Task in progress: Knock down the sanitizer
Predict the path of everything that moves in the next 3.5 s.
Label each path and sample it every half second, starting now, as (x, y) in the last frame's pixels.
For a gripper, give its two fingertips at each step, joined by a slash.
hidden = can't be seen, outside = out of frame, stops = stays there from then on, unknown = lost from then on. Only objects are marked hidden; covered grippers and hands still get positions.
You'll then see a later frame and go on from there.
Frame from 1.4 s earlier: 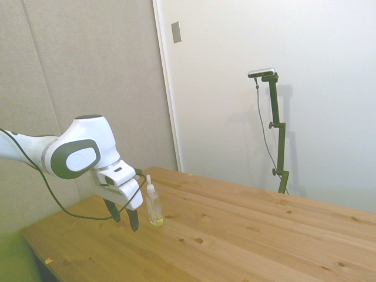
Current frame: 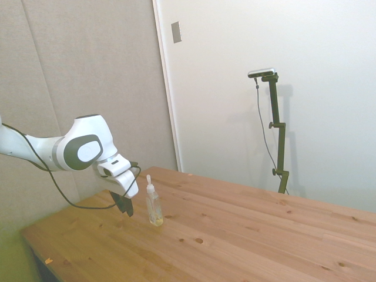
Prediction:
clear sanitizer pump bottle: (154, 205) (154, 205) (157, 204) (167, 205) stops
gripper: (131, 213)/(123, 209) (136, 209)/(134, 208) (148, 203)/(148, 203) (164, 195)/(164, 195) (171, 189)/(171, 189) (166, 187)/(166, 187) (153, 193)/(151, 192) (142, 206)/(135, 201)

